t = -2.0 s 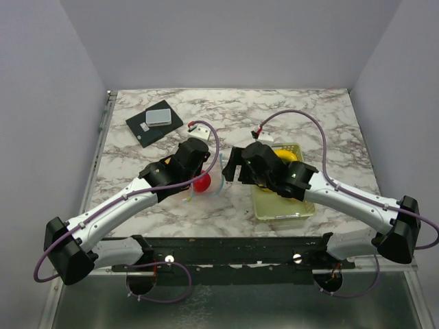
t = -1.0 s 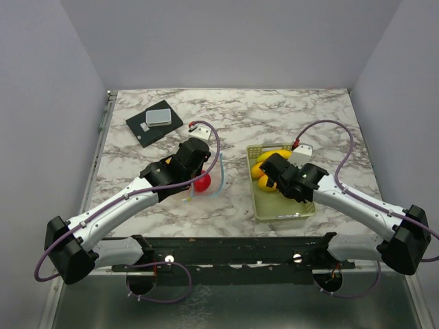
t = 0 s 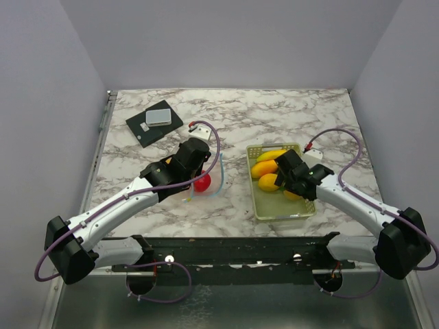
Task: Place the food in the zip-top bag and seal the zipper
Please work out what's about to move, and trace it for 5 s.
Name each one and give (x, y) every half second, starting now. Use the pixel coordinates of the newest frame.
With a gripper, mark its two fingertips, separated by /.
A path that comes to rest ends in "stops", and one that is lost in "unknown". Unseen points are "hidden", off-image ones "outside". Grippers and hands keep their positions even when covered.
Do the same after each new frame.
yellow-orange peach with leaf: (293, 191) (293, 191) (292, 190) (287, 182) (270, 172) (248, 169) (225, 166) (216, 172) (212, 180) (213, 184) (213, 184)
robot's right gripper: (284, 182)/(306, 191) (286, 183)/(305, 192) (287, 183)/(304, 191) (284, 174)/(300, 182) (267, 163)/(282, 169) (240, 161)/(255, 164) (217, 162)/(233, 162) (207, 172)/(223, 171) (202, 173)/(223, 171) (205, 168)/(225, 167) (214, 167)/(229, 168)

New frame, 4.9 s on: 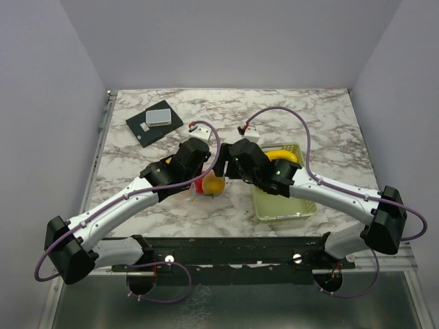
clear zip-top bag: (199, 176) (199, 176) (199, 176) (199, 176) (199, 176) (205, 177) (214, 178) (221, 178) (222, 174) (222, 173) (222, 178)
yellow-orange peach with leaf: (213, 184) (213, 184) (213, 184) (212, 185) (212, 185) (215, 187) (217, 190) (213, 192) (217, 186) (220, 184) (222, 186)
red apple: (203, 184) (203, 184) (203, 184) (202, 183) (202, 182) (207, 183) (212, 186) (214, 191) stops
round orange: hidden hidden hidden hidden hidden (202, 180) (215, 181) (236, 179) (234, 175) (231, 173) (228, 175)
yellow bell pepper: (174, 164) (174, 164) (174, 164) (174, 164) hidden hidden (201, 177) (222, 178) (218, 171) (214, 169) (211, 171)
robot's left gripper: (196, 160)/(196, 160) (196, 160)/(196, 160) (196, 160)/(196, 160) (196, 160)/(196, 160) (196, 159)/(196, 159) (195, 163)/(195, 163) (198, 164)/(198, 164) (202, 168)/(202, 168) (203, 181)/(203, 181) (208, 163)/(208, 163) (208, 182)/(208, 182)
robot's right gripper: (213, 166)/(229, 167) (217, 168)/(228, 169) (221, 165)/(228, 166) (219, 168)/(220, 168) (220, 168)/(220, 168) (227, 168)/(227, 168) (234, 165)/(234, 165) (238, 154)/(238, 154) (237, 170)/(237, 170) (238, 151)/(238, 151) (237, 167)/(237, 167)

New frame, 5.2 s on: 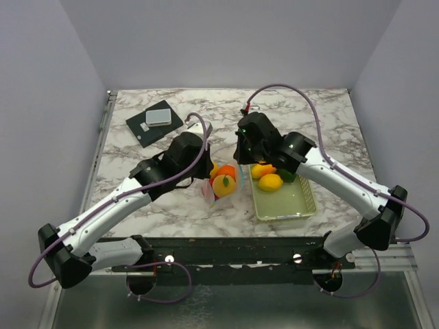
clear zip-top bag: (222, 180) (224, 183) (224, 180) (222, 178) (216, 180) (215, 178) (213, 177) (217, 174) (223, 175) (225, 173) (226, 164)
yellow-orange peach with leaf: (224, 186) (229, 191) (226, 190) (223, 190) (217, 192) (216, 191) (215, 191) (220, 189) (223, 185) (215, 178) (217, 171)
red apple: (213, 190) (219, 190) (213, 191) (207, 192) (201, 190) (201, 189) (200, 188) (213, 193) (229, 197) (228, 190) (227, 184)
round orange: (227, 175) (228, 180) (227, 179) (225, 179) (221, 182) (220, 181) (219, 180) (228, 180) (236, 179) (233, 173) (234, 166)
yellow bell pepper: (211, 171) (214, 176) (212, 174) (210, 172) (208, 171) (207, 170) (206, 169) (213, 173) (220, 178) (214, 172) (215, 164)
robot's left gripper: (214, 166)/(214, 166) (212, 176)/(212, 176) (215, 159)/(215, 159) (213, 160)/(213, 160) (212, 159)/(212, 159) (209, 157)/(209, 157) (208, 156)/(208, 156) (204, 159)/(204, 159) (202, 163)/(202, 163) (205, 180)/(205, 180) (210, 168)/(210, 168)
robot's right gripper: (236, 156)/(236, 156) (236, 165)/(236, 165) (234, 155)/(235, 155) (230, 166)/(244, 165) (234, 179)/(250, 179) (227, 189)/(240, 189) (227, 195)/(232, 195) (230, 182)/(230, 182) (233, 165)/(233, 165) (241, 172)/(241, 172) (240, 165)/(240, 165)

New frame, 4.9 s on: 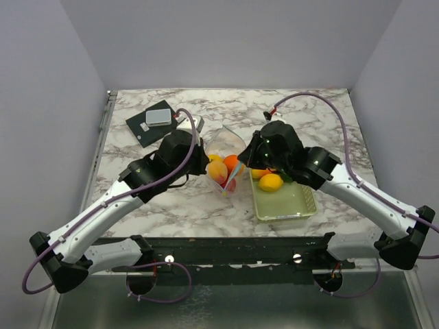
clear zip-top bag: (226, 162) (226, 170) (226, 169) (226, 171) stops
red apple: (227, 183) (229, 187) (228, 190) (227, 192) (228, 193) (227, 194) stops
round orange: (233, 165) (237, 171) (236, 173) (235, 176) stops
robot's left gripper: (209, 160)/(209, 160) (210, 168)/(210, 168) (208, 165)/(208, 165) (207, 165)/(207, 165) (209, 165)/(209, 165) (209, 164)/(209, 164) (207, 165)/(207, 165) (203, 166)/(203, 166) stops
robot's right gripper: (240, 157)/(240, 157) (239, 167)/(239, 167) (239, 163)/(239, 163) (236, 164)/(243, 165) (253, 157)/(268, 158) (267, 171)/(289, 174) (264, 175)/(287, 180) (265, 175)/(287, 184) (266, 171)/(285, 184) (268, 176)/(280, 184) (271, 173)/(281, 180)

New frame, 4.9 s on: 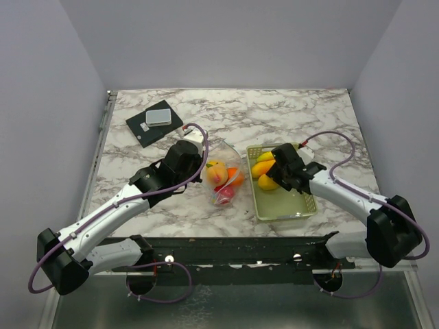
yellow lemon: (270, 181) (271, 169) (252, 166) (233, 163) (223, 163) (228, 169) (233, 174) stops
robot's right gripper: (270, 174)/(280, 181) (273, 161)/(283, 167) (261, 143)/(272, 146) (226, 147)/(238, 145) (220, 157)/(233, 154) (228, 162)/(241, 157) (223, 163)/(246, 156) (228, 152)/(252, 149) (253, 150)/(276, 152) (273, 157)/(296, 161) (279, 167)/(300, 170)

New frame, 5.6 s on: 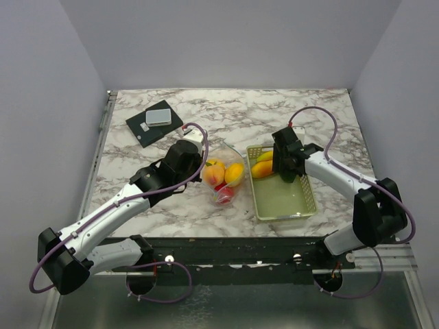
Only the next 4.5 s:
dark green avocado: (287, 171) (287, 171) (287, 170) (270, 164) (248, 160) (225, 159) (221, 164) (220, 175) (217, 180) (217, 180)
robot's right gripper: (280, 168)/(299, 169) (281, 168)/(295, 168) (287, 165)/(292, 165) (281, 148)/(289, 149) (257, 146)/(264, 145) (226, 157)/(233, 154) (219, 163)/(227, 160) (219, 175)/(227, 171) (215, 181)/(232, 172) (229, 163)/(249, 156)

